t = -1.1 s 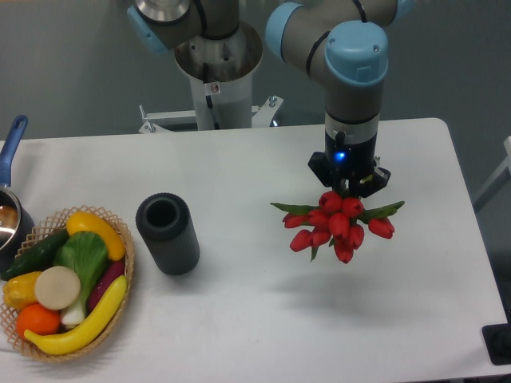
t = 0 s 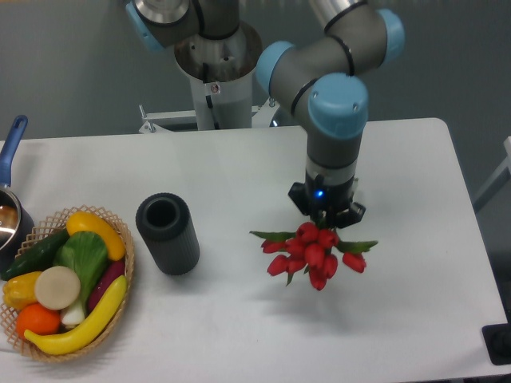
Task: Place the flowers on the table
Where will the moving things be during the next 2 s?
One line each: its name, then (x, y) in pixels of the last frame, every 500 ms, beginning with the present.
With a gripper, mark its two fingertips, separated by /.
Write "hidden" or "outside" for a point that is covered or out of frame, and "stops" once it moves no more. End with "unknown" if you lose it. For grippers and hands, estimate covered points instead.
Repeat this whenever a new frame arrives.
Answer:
red tulip bouquet: (317, 242) (301, 268) (295, 282) (294, 289) (294, 289)
gripper: (322, 230)/(322, 230) (300, 265)/(300, 265) (303, 276)/(290, 270) (322, 281)/(281, 262) (341, 267)/(297, 250)

